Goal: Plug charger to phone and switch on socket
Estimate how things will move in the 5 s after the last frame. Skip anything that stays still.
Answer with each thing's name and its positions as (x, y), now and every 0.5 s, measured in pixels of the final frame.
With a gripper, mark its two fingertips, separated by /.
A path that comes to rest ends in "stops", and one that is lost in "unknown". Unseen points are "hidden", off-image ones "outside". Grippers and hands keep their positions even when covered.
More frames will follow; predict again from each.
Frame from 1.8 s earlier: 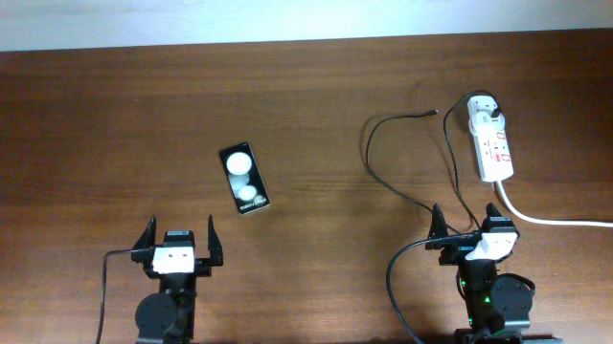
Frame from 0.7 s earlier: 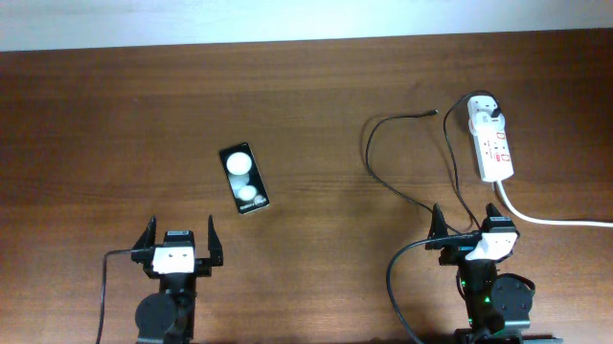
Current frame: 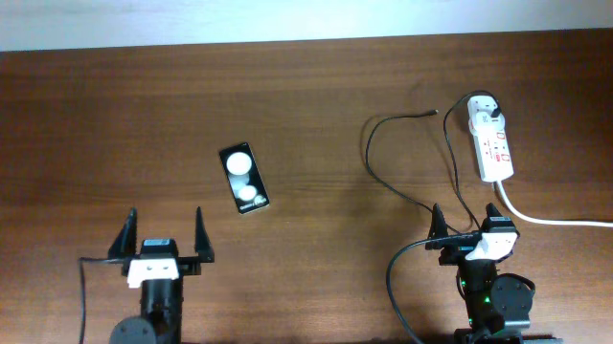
robot's left gripper: (139, 210)/(198, 209) (86, 244)/(165, 246) (223, 243)/(265, 242) (163, 226)/(214, 200) (190, 150)/(236, 133) (221, 171)/(261, 161) (226, 183)/(265, 172) (225, 185)/(263, 172) (226, 185)/(260, 172) (230, 187)/(267, 173) (233, 187)/(265, 175)

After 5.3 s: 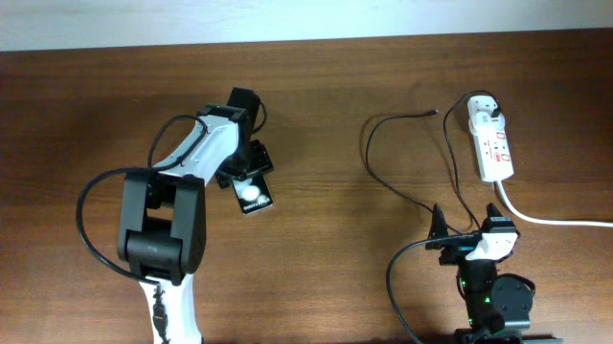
black Galaxy phone: (247, 179) (223, 178) (166, 221) (187, 230) (268, 203) (290, 192) (288, 186) stops
robot's left gripper: (235, 186)/(263, 175) (207, 161)/(241, 147) (137, 226)/(180, 205) (169, 240)/(201, 213) (257, 213)/(281, 190) (279, 198)/(290, 169) stops
robot's right gripper: (437, 206)/(488, 205) (437, 206)/(488, 205) (437, 206)/(488, 205) (437, 206)/(488, 205) (437, 206)/(488, 205) (437, 206)/(488, 205) (437, 206)/(488, 205) (391, 236)/(406, 226) (380, 255)/(389, 245) (357, 199)/(389, 186) (274, 208)/(306, 199)

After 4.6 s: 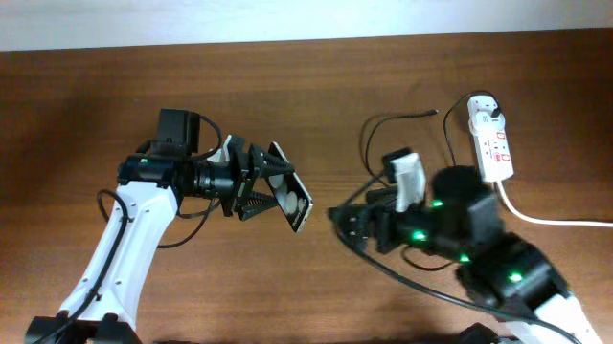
black Galaxy phone: (288, 186) (289, 186) (289, 186) (289, 187) (290, 190) (286, 194) (283, 194) (282, 195) (266, 203) (250, 211) (247, 211)
robot's left gripper: (279, 198)/(291, 169) (279, 198)/(291, 169) (279, 198)/(291, 169) (281, 199)/(291, 168) (280, 200)/(290, 168) (250, 174)/(261, 147) (171, 271)/(209, 248) (241, 250)/(235, 205) (245, 232)/(232, 184) (241, 217)/(232, 188) (244, 212)/(240, 194)
robot's right gripper: (333, 210)/(368, 195) (276, 204)/(304, 197) (281, 194)/(292, 192) (283, 192)/(292, 191) (289, 190)/(290, 190) (292, 192)/(293, 192) (297, 187)/(298, 188) (293, 194)/(293, 194) (268, 207)/(268, 208) (257, 216)/(257, 216) (254, 214)/(254, 215)

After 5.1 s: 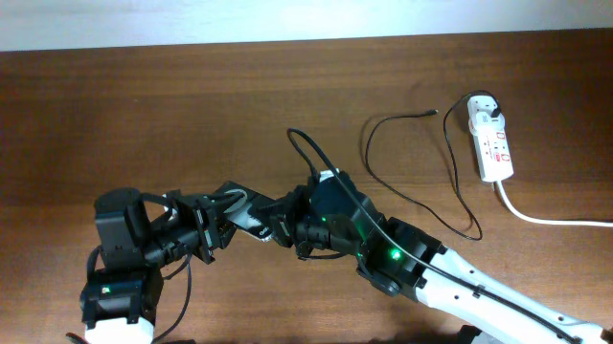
black Galaxy phone: (247, 210) (245, 210) (259, 205) (273, 208) (282, 237) (284, 235) (293, 221) stops
black charger cable: (433, 166) (433, 166) (433, 166) (433, 166) (433, 166) (433, 166) (433, 166) (433, 166) (433, 166) (435, 171) (437, 179)
robot's left gripper: (244, 210)/(240, 195) (242, 202)/(241, 199) (227, 199)/(227, 198) (272, 201)/(273, 201) (286, 226)/(286, 226) (281, 220)/(282, 220) (299, 210)/(299, 209) stops
robot's right gripper: (251, 212)/(252, 213) (251, 211)/(251, 212) (290, 222)/(304, 238) (370, 249)/(416, 272) (370, 249)/(417, 272) (370, 249)/(417, 272) (364, 256)/(411, 279) (348, 244)/(393, 268) (404, 118)/(437, 148) (402, 108)/(413, 123) (400, 141)/(400, 142)

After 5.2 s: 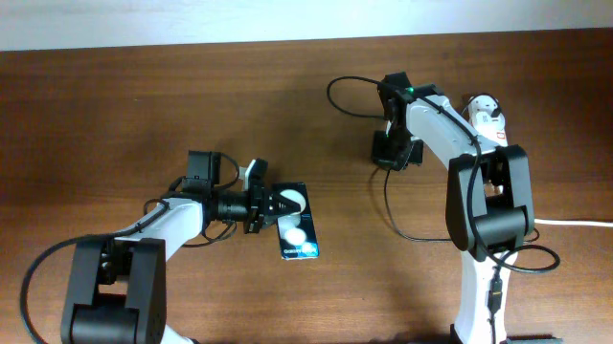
black Galaxy phone: (295, 221) (281, 199) (281, 202) (281, 202) (282, 196) (283, 190) (283, 186) stops
black charger cable: (437, 183) (436, 182) (436, 181) (434, 182) (419, 205) (406, 223) (402, 223) (397, 223) stops
robot's left gripper: (299, 209)/(299, 208) (282, 187)/(282, 187) (282, 190)/(282, 190) (282, 192)/(282, 191) (284, 182)/(284, 181) (287, 175)/(287, 175) stops
robot's right gripper: (387, 168)/(389, 168) (367, 160)/(407, 165) (382, 151)/(396, 154) (389, 155)/(390, 155) (396, 176)/(397, 176) (332, 242)/(332, 242) (311, 237)/(311, 237) (304, 250)/(304, 250) (299, 245)/(299, 245) (300, 246)/(300, 246) (307, 253)/(308, 252)

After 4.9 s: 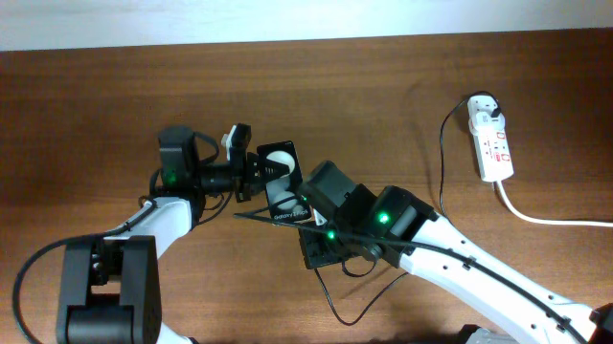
robot's right gripper: (307, 252)/(308, 252) (303, 247)/(303, 247) (294, 248)/(295, 248) (302, 248)/(302, 247) (301, 245)/(301, 245) (300, 248)/(300, 247) (298, 245)/(298, 245) (296, 241)/(296, 241) (291, 237)/(292, 237) (285, 217)/(292, 216) (336, 242)/(390, 236)

